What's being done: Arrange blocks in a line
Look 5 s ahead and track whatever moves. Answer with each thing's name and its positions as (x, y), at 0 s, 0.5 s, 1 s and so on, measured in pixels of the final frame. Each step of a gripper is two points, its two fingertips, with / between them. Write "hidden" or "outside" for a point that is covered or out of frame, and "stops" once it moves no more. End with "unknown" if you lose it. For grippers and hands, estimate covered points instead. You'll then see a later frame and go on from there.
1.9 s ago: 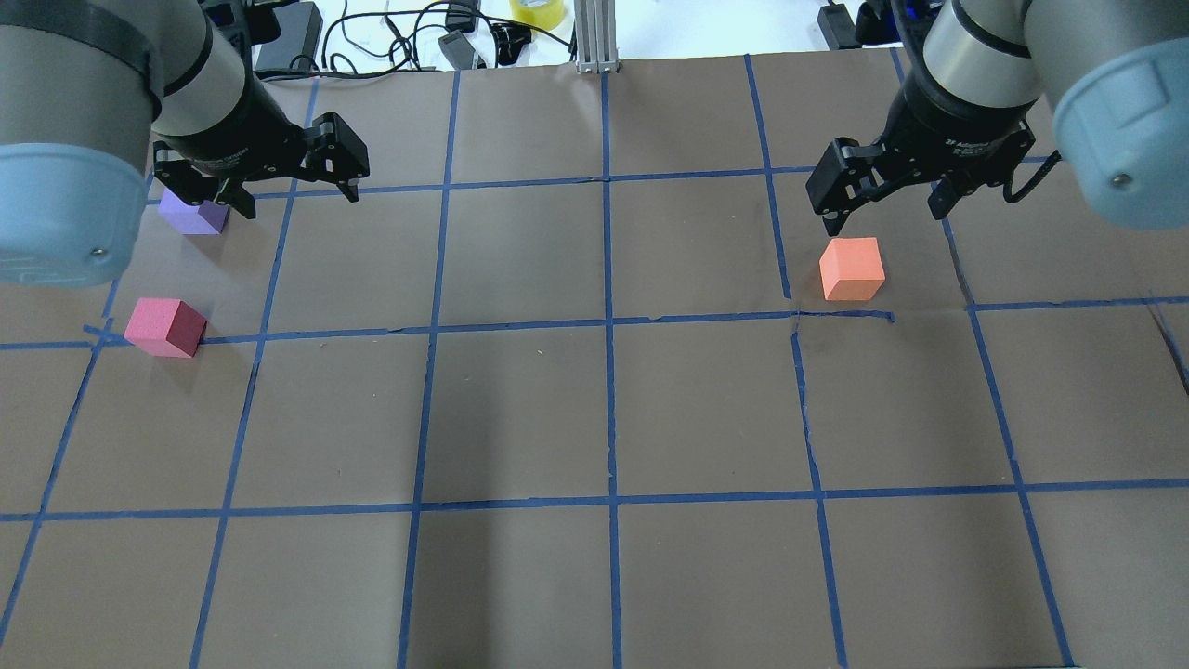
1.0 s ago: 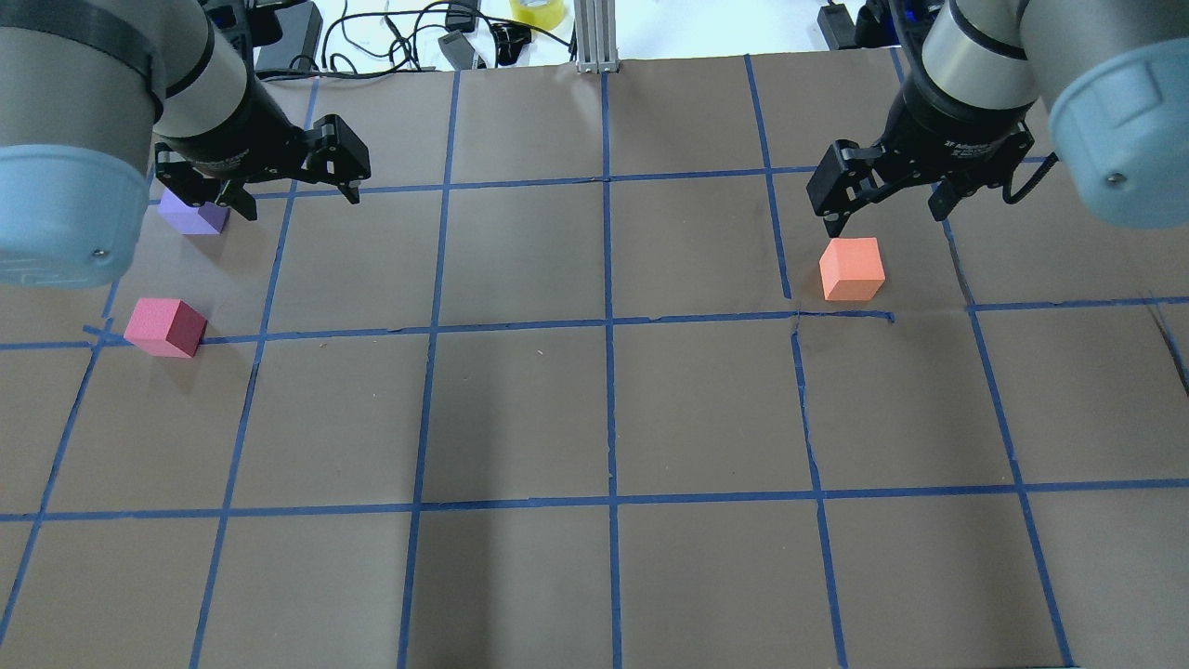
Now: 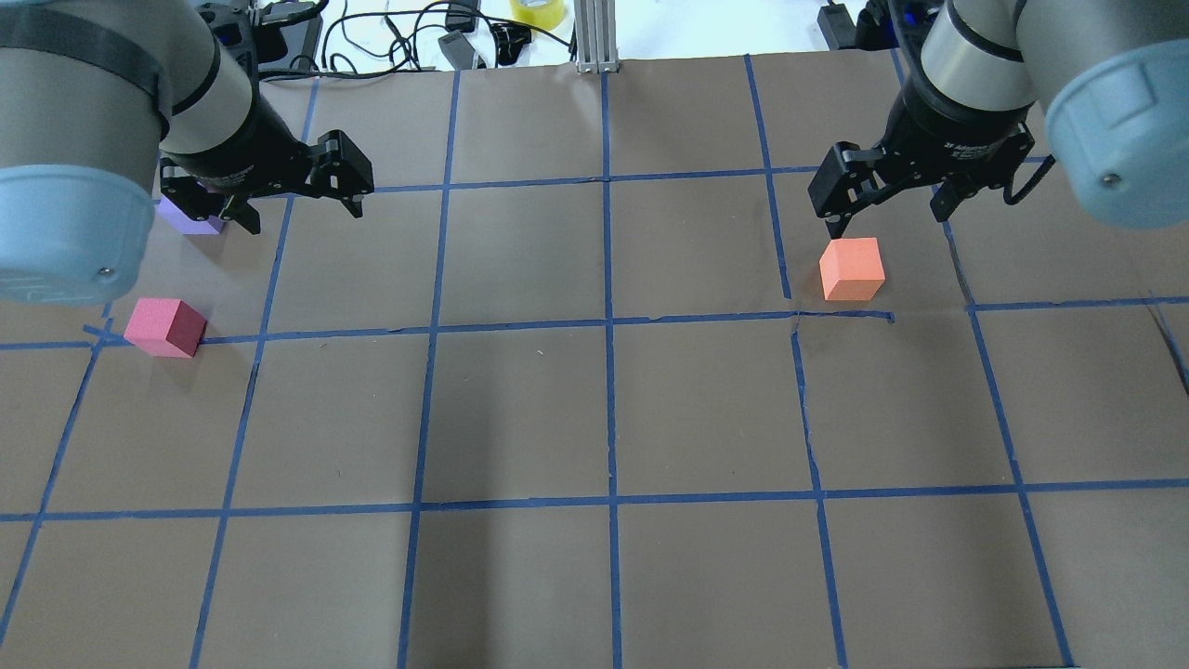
robot's right gripper: (836, 228)/(932, 214) (839, 226)/(936, 215) (838, 227)/(939, 224) (837, 227)/(937, 225) (854, 227)/(956, 223) (862, 234)/(962, 227) (866, 249)/(958, 241) (857, 260)/(936, 246) (845, 263)/(916, 253) (830, 254)/(898, 251) (831, 261)/(897, 260)

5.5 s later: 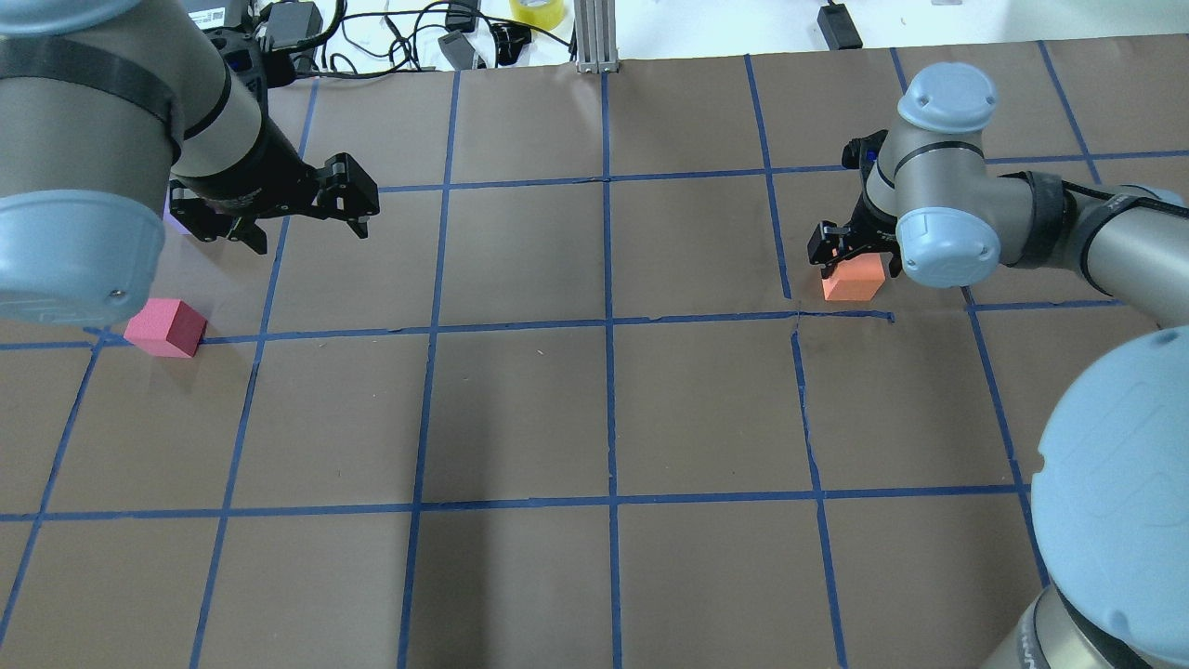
orange block: (851, 269) (851, 253) (806, 209) (703, 201) (618, 220) (579, 244) (567, 250) stops
robot's left gripper: (270, 245)/(361, 229) (269, 245)/(361, 229) (269, 245)/(361, 229) (269, 244)/(361, 228) (269, 244)/(360, 228) (267, 241)/(359, 226) (265, 217)/(356, 201) (253, 179)/(343, 164) (235, 160)/(328, 150) (311, 181)/(389, 169) (424, 199)/(491, 189)
robot's right gripper: (828, 271)/(893, 270) (832, 258)/(871, 258) (791, 204)/(833, 205) (678, 202)/(718, 202) (589, 228)/(627, 226) (559, 252)/(595, 251) (542, 249)/(594, 247) (549, 215)/(614, 214) (648, 163)/(724, 158) (762, 203)/(849, 193) (800, 217)/(893, 204)

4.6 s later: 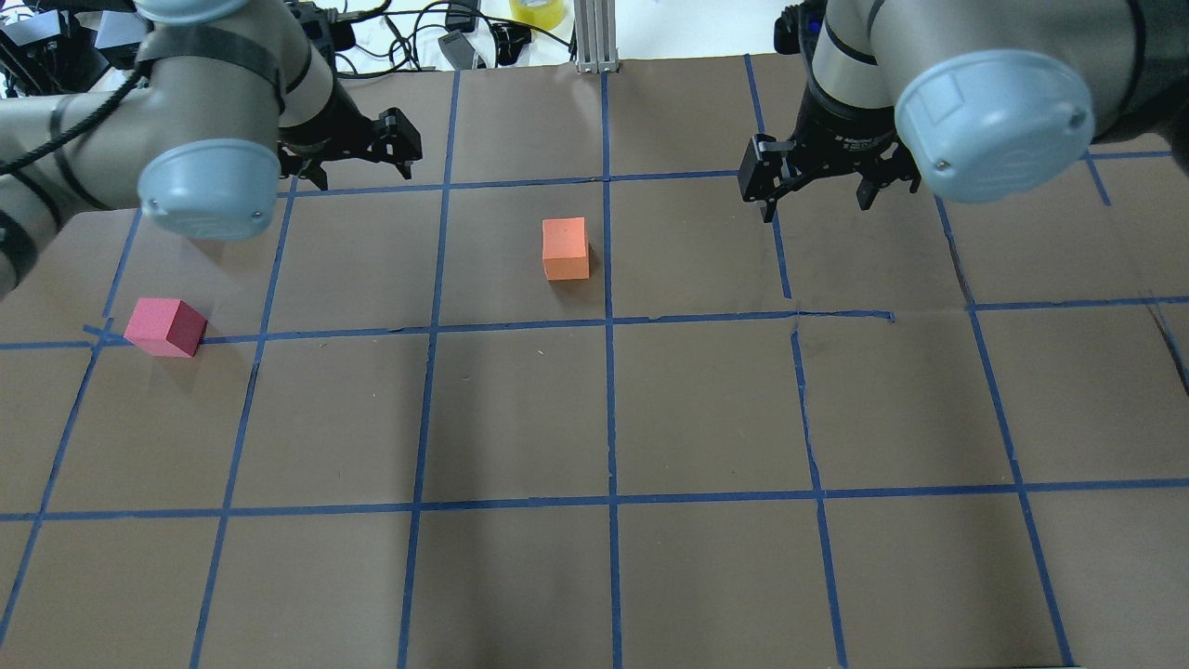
orange block: (565, 249) (565, 249) (565, 249) (565, 249) (565, 249) (547, 239) (428, 199) (294, 194) (222, 203) (187, 214) (172, 229)
robot's left gripper: (325, 182)/(402, 170) (435, 202)/(501, 192) (490, 223)/(553, 213) (526, 226)/(585, 208) (538, 262)/(595, 245) (530, 251)/(566, 244) (418, 208)/(452, 205) (280, 197)/(315, 197) (205, 208)/(241, 209) (174, 219)/(209, 218) (156, 235)/(191, 233)
robot's right gripper: (770, 211)/(858, 200) (801, 218)/(895, 205) (795, 215)/(889, 205) (815, 215)/(912, 210) (823, 217)/(922, 212) (825, 223)/(925, 219) (825, 226)/(925, 224) (826, 226)/(926, 224) (827, 227)/(928, 225) (850, 230)/(953, 222) (849, 227)/(953, 220)

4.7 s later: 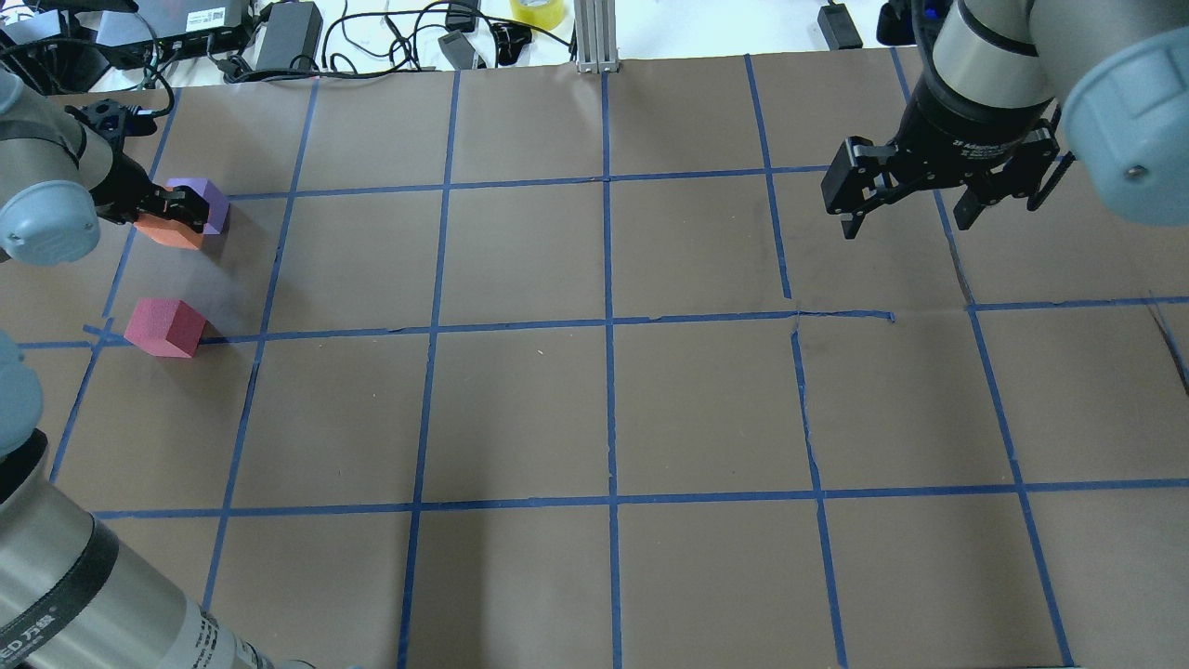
orange block: (173, 219) (172, 236) (178, 253) (187, 263) stops
robot's left gripper: (166, 227)/(200, 226) (157, 241)/(191, 239) (172, 263)/(205, 260) (181, 276)/(217, 273) (157, 265)/(215, 262) (187, 230)/(250, 230) (277, 199)/(348, 196) (308, 176)/(388, 177) (305, 176)/(394, 179) (230, 180)/(325, 175) (217, 190)/(313, 184)

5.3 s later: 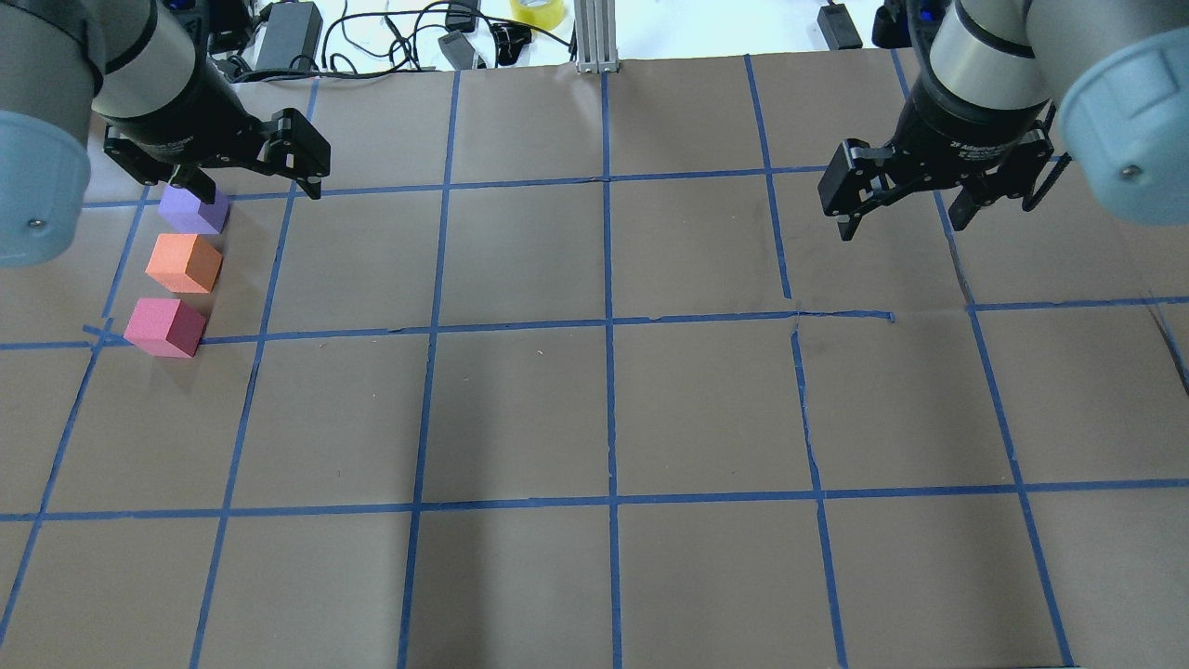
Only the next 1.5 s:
robot's left gripper: (218, 196)/(315, 190) (230, 216)/(325, 210) (227, 230)/(323, 224) (226, 231)/(323, 226)

